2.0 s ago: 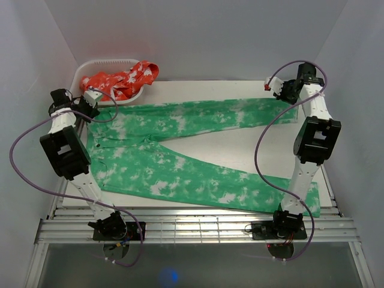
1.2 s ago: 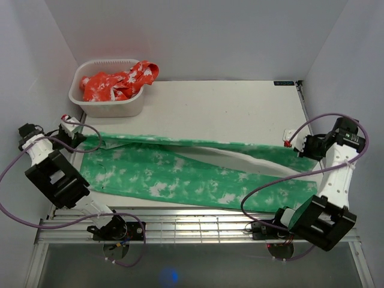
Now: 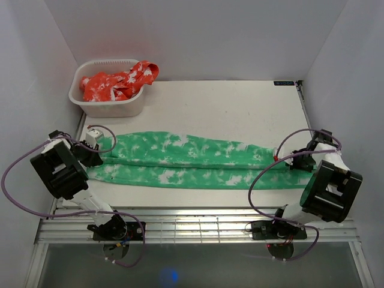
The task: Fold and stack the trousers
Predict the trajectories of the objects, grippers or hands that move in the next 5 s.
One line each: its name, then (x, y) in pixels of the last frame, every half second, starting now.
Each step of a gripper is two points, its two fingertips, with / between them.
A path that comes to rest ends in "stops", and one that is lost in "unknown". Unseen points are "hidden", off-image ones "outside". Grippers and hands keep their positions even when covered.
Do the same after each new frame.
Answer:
green tie-dye trousers: (192, 163) (197, 154) (192, 162) (191, 161) (191, 160) (191, 160) (191, 160) (191, 160) (190, 161) stops
robot's left gripper: (101, 163)/(101, 163) (92, 136)/(92, 136) (100, 172)/(100, 172) (84, 165)/(93, 171) (78, 147)/(90, 161) (110, 159)/(121, 165) (109, 163)/(121, 168) (108, 163)/(120, 167) (109, 162)/(117, 167) (135, 163)/(137, 171) (132, 170)/(133, 177)
robot's right gripper: (299, 168)/(299, 168) (303, 137)/(303, 137) (302, 174)/(302, 174) (312, 173)/(314, 161) (326, 153)/(333, 137) (305, 157)/(317, 155) (297, 168)/(303, 168) (305, 160)/(305, 160) (301, 184)/(301, 184) (304, 179)/(304, 179) (305, 178)/(305, 178)

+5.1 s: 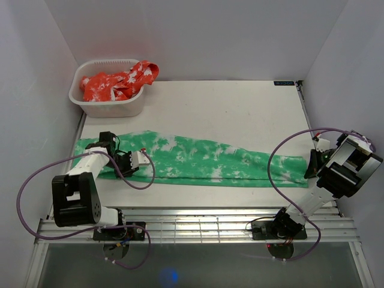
robot's left gripper: (131, 171)/(132, 176) (130, 165)/(130, 165) (129, 177)/(129, 177) (126, 175)/(128, 185) (130, 152)/(137, 162) (130, 167)/(138, 174) (128, 168)/(136, 175) stops
robot's right gripper: (306, 177)/(306, 177) (311, 169)/(311, 169) (309, 176)/(309, 176) (306, 175)/(318, 176) (303, 150)/(307, 150) (297, 161)/(299, 161) (293, 176)/(294, 176) (292, 171)/(308, 165) (291, 175)/(299, 173) (296, 166)/(308, 164) (303, 166)/(313, 165)

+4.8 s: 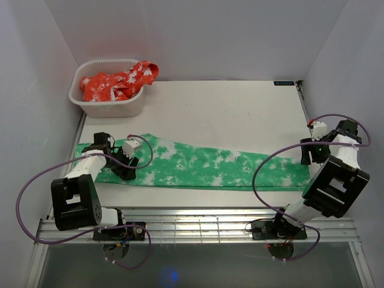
green tie-dye trousers: (187, 165) (187, 165) (187, 165) (189, 165) (190, 165) (190, 166) (190, 166) (199, 162) stops
robot's left gripper: (127, 170)/(135, 177) (127, 168)/(135, 176) (126, 169)/(134, 176) (119, 173)/(125, 175) (118, 173)/(123, 174) (113, 158)/(123, 162) (108, 163)/(119, 165) (91, 161)/(103, 160) (86, 180)/(94, 171) (94, 187)/(100, 177) (102, 178)/(103, 177)
robot's right gripper: (302, 163)/(316, 161) (297, 179)/(312, 179) (306, 176)/(306, 176) (309, 171)/(309, 171) (306, 189)/(306, 189) (309, 171)/(322, 173) (272, 174)/(280, 172) (290, 166)/(300, 162) (266, 150)/(278, 142) (260, 171)/(271, 163) (263, 169)/(272, 163)

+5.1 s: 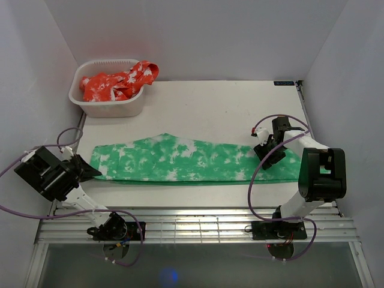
green tie-dye trousers: (199, 161) (199, 161) (199, 161) (199, 161) (199, 161) (199, 161) (199, 162) (196, 161) (193, 159) stops
robot's left gripper: (100, 174)/(101, 173) (99, 167)/(99, 166) (95, 175)/(99, 172) (88, 146)/(97, 145) (99, 126)/(110, 127) (161, 125)/(167, 130) (165, 138)/(165, 138) (161, 137)/(161, 137) (147, 124)/(154, 129) (148, 129)/(157, 136) (134, 156)/(140, 155)
robot's right gripper: (264, 168)/(272, 163) (265, 168)/(272, 163) (266, 168)/(272, 164) (266, 168)/(271, 163) (264, 168)/(269, 162) (250, 154)/(256, 148) (234, 149)/(240, 140) (219, 147)/(220, 145) (223, 163)/(224, 161) (248, 146)/(253, 144) (264, 157)/(271, 157)

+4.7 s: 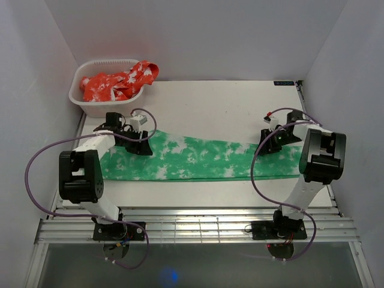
green tie-dye trousers: (192, 158) (192, 158) (192, 159) (191, 159) (197, 160) (192, 159) (180, 159) (172, 159) (169, 160) stops
robot's left gripper: (144, 151)/(152, 153) (127, 157)/(133, 155) (125, 157)/(131, 156) (124, 157)/(131, 156) (120, 156)/(129, 155) (116, 157)/(129, 158) (121, 165)/(132, 163) (122, 164)/(134, 160) (121, 164)/(134, 159) (121, 164)/(134, 159) (119, 151)/(132, 149)
robot's right gripper: (255, 154)/(259, 154) (283, 156)/(292, 157) (299, 163)/(312, 165) (293, 164)/(300, 166) (304, 164)/(305, 165) (297, 153)/(297, 153) (245, 144)/(245, 144) (213, 146)/(213, 146) (196, 157)/(196, 157) (187, 163)/(190, 164) (184, 157)/(191, 155)

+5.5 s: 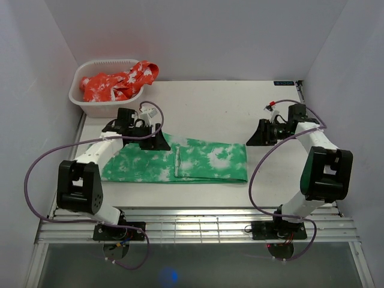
robot's left gripper: (160, 149)/(170, 149) (172, 161)/(182, 160) (183, 161)/(184, 161) (182, 157)/(182, 157) (173, 162)/(173, 162) (173, 162)/(173, 162) (168, 162)/(176, 162) (172, 144)/(180, 148) (183, 153)/(189, 152) (161, 143)/(170, 142) (141, 143)/(153, 141)
robot's right gripper: (245, 144)/(251, 144) (246, 159)/(252, 162) (245, 159)/(250, 162) (245, 159)/(252, 161) (246, 158)/(254, 161) (238, 159)/(246, 162) (242, 162)/(242, 162) (247, 145)/(249, 145) (234, 153)/(235, 154) (238, 152)/(241, 153) (236, 175)/(237, 178)

